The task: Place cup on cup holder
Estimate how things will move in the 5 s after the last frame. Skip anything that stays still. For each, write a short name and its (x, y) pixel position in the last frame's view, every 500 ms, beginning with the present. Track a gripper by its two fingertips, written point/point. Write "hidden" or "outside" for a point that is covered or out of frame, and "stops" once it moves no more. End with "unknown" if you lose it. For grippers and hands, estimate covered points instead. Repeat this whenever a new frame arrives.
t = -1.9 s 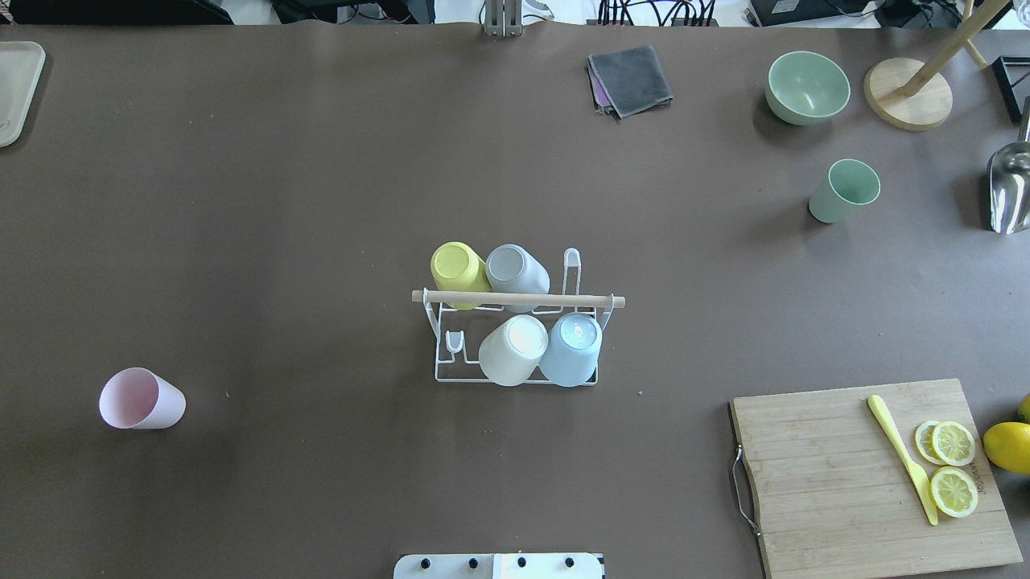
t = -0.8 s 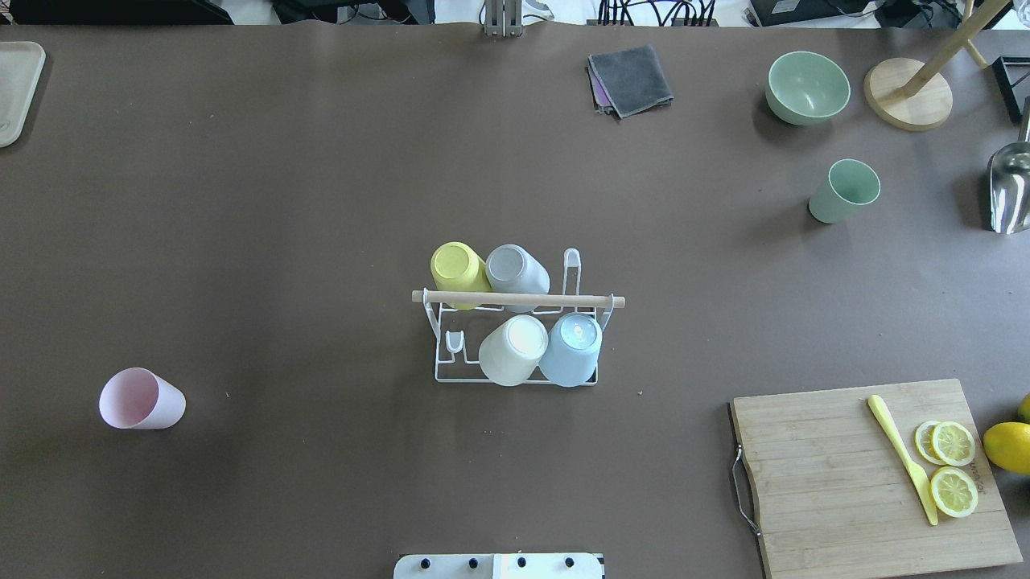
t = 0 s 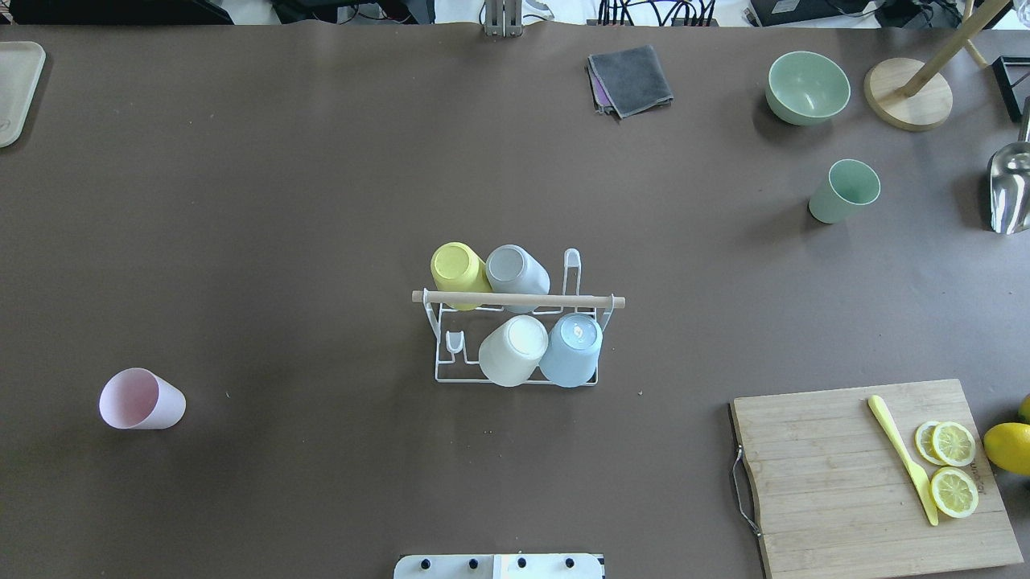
robot's left gripper: outside outside outside outside outside (35, 206)/(59, 272) (80, 228)/(95, 296) (89, 284)/(111, 347) (106, 311)/(133, 373) (147, 340)/(167, 403) (165, 345)/(180, 406)
robot's right gripper: outside (977, 203)/outside (891, 199)/(945, 180) (833, 188)/(888, 167) (797, 189)/(843, 159) (796, 190)/(835, 157) (786, 197)/(824, 163) (790, 199)/(818, 161) (805, 201)/(825, 159) (812, 208)/(825, 163) (811, 208)/(819, 161)

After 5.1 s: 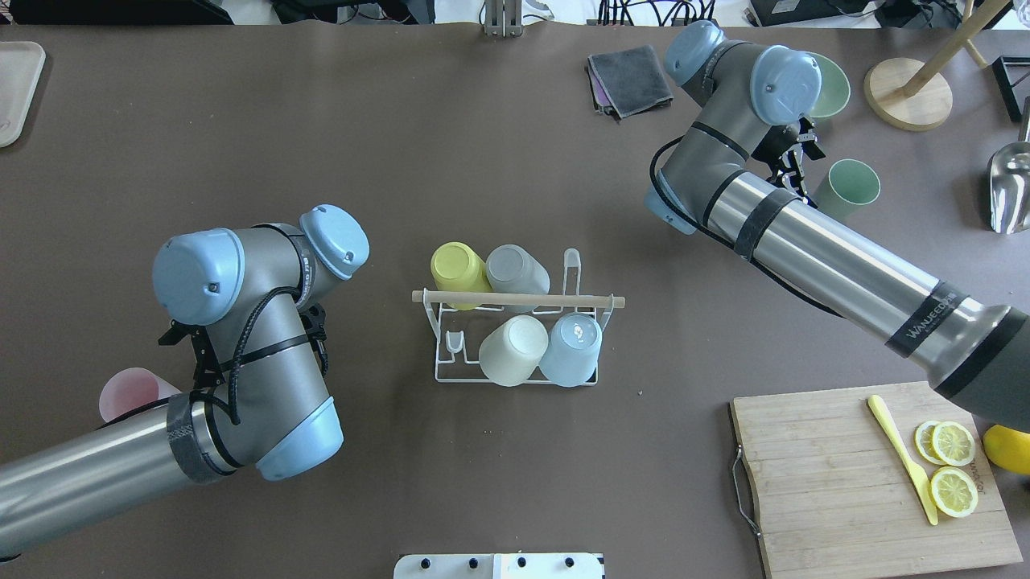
pink cup: (142, 399) (142, 399) (138, 401) (134, 402) (134, 400) (135, 398) (135, 396) (130, 397) (122, 399) (113, 399) (109, 391)
mint green cup: (843, 190) (843, 190) (843, 190) (843, 190) (844, 190) (845, 191) (847, 191) (847, 193) (846, 187) (837, 157) (824, 127)
robot's left gripper: (165, 347)/(180, 408) (167, 366)/(179, 427) (165, 385)/(175, 445) (155, 380)/(163, 441) (147, 371)/(153, 433) (143, 367)/(148, 428) (127, 371)/(132, 432) (119, 376)/(124, 436) (113, 378)/(118, 438) (102, 386)/(105, 437) (98, 359)/(103, 406)
robot's right gripper: (812, 208)/(818, 162) (824, 207)/(823, 162) (835, 212)/(831, 169) (842, 212)/(836, 169) (845, 212)/(838, 169) (847, 214)/(840, 172) (847, 218)/(841, 176) (848, 218)/(841, 179) (846, 212)/(841, 180) (833, 173)/(828, 139) (797, 141)/(801, 104)

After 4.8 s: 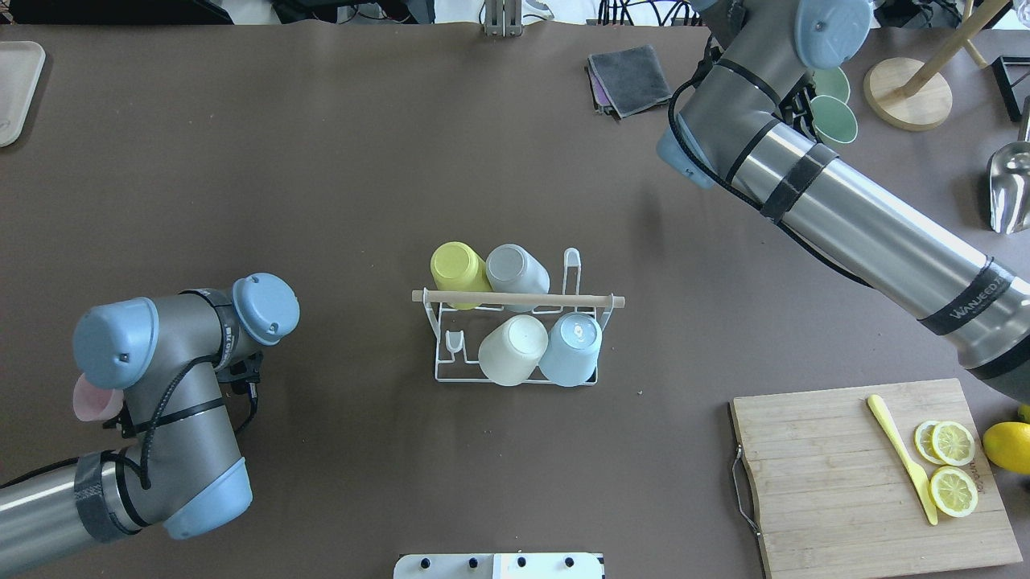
pink cup: (109, 391) hidden hidden hidden (110, 165) (174, 142) (229, 107) (282, 114) (332, 176) (383, 239) (418, 298)
mint green cup: (824, 127) hidden hidden hidden (759, 74) (723, 58) (641, 101) (589, 139) (578, 172) (567, 205) (566, 223)
robot's left gripper: (103, 379)/(106, 426) (80, 321)/(90, 368) (55, 249)/(72, 299) (42, 171)/(67, 228) (81, 143)/(106, 199) (159, 125)/(185, 179) (220, 102)/(250, 154) (294, 71)/(326, 128) (389, 122)/(416, 184) (410, 199)/(433, 261) (439, 275)/(456, 333)
robot's right gripper: (815, 151)/(814, 114) (772, 127)/(783, 92) (750, 111)/(770, 82) (760, 105)/(781, 79) (753, 85)/(776, 62) (707, 74)/(731, 55) (619, 122)/(638, 95) (575, 166)/(588, 124) (564, 194)/(574, 147) (561, 233)/(571, 185) (561, 254)/(572, 206)

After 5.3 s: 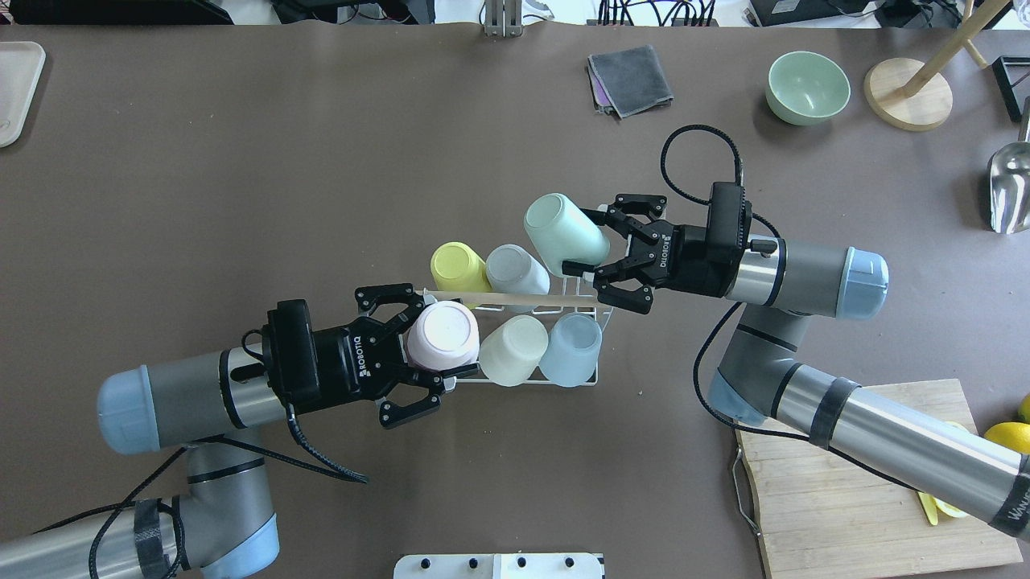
mint green cup: (566, 235) (568, 247) (578, 252) (578, 262) (578, 270) stops
robot's left gripper: (465, 305)/(479, 362) (477, 306)/(493, 361) (469, 294)/(487, 346) (472, 296)/(490, 348) (475, 298)/(493, 351) (475, 299)/(492, 351) (464, 289)/(488, 360) (460, 280)/(485, 351) (431, 242)/(461, 310) (389, 194)/(425, 257) (318, 154)/(360, 211)
robot's right gripper: (561, 263)/(571, 216) (563, 276)/(573, 229) (573, 278)/(583, 231) (584, 284)/(596, 226) (600, 278)/(611, 217) (684, 247)/(687, 193) (776, 213)/(780, 173) (805, 210)/(823, 189) (884, 164)/(917, 157) (988, 141)/outside outside

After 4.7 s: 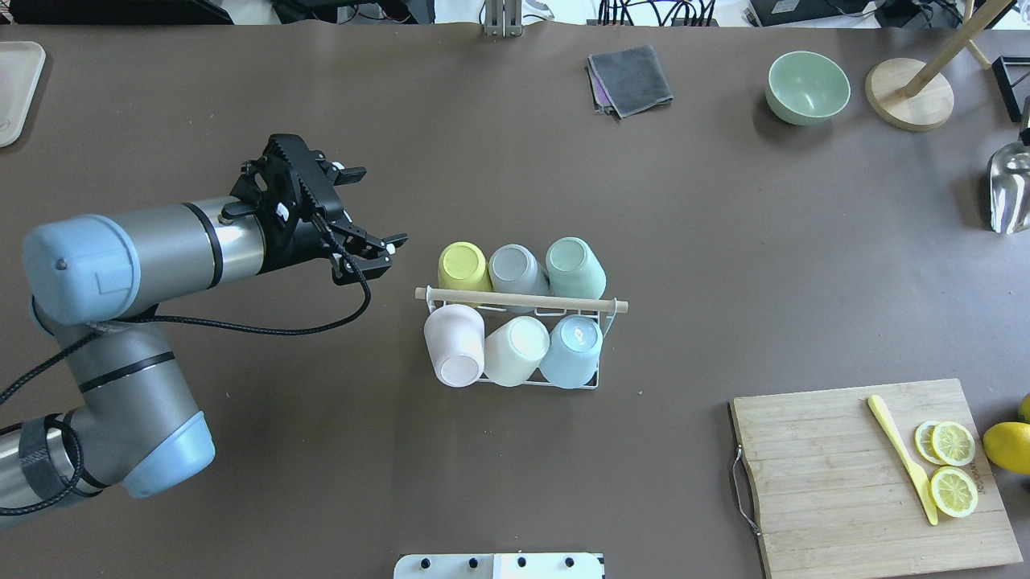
robot's left gripper: (366, 177)/(404, 237) (295, 149)/(338, 205) (194, 148)/(246, 199) (82, 158)/(148, 199) outside/(5, 194) outside outside outside stops
robot's right gripper: (1025, 142)/outside outside outside outside outside outside outside outside outside outside outside

